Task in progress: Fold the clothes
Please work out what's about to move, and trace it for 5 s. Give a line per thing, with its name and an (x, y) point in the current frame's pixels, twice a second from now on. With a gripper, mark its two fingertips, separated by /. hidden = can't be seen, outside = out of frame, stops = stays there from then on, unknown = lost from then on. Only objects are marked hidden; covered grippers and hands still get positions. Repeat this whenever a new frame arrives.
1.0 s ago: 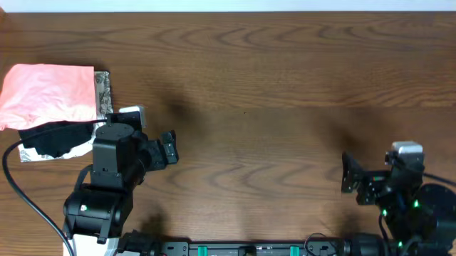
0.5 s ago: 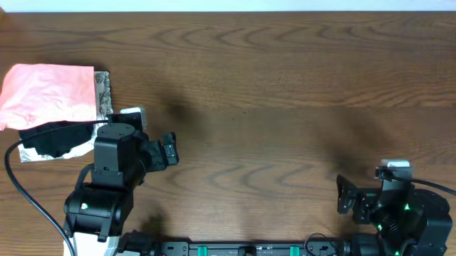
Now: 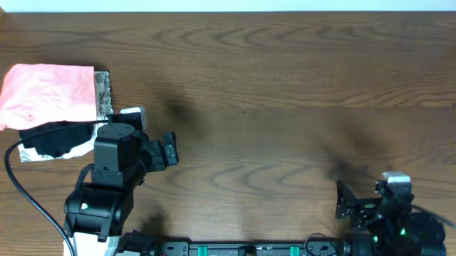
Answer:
robot's left gripper: (136, 140)/(174, 135) (136, 140)/(174, 135) (136, 140)/(174, 135) (136, 140)/(174, 135) (136, 140)/(174, 135) (133, 145)/(171, 141) (122, 173)/(159, 166) (117, 153)/(153, 147) (114, 148)/(151, 142) stops
robot's right gripper: (339, 180)/(380, 179) (338, 152)/(380, 148) (331, 144)/(371, 140) stops

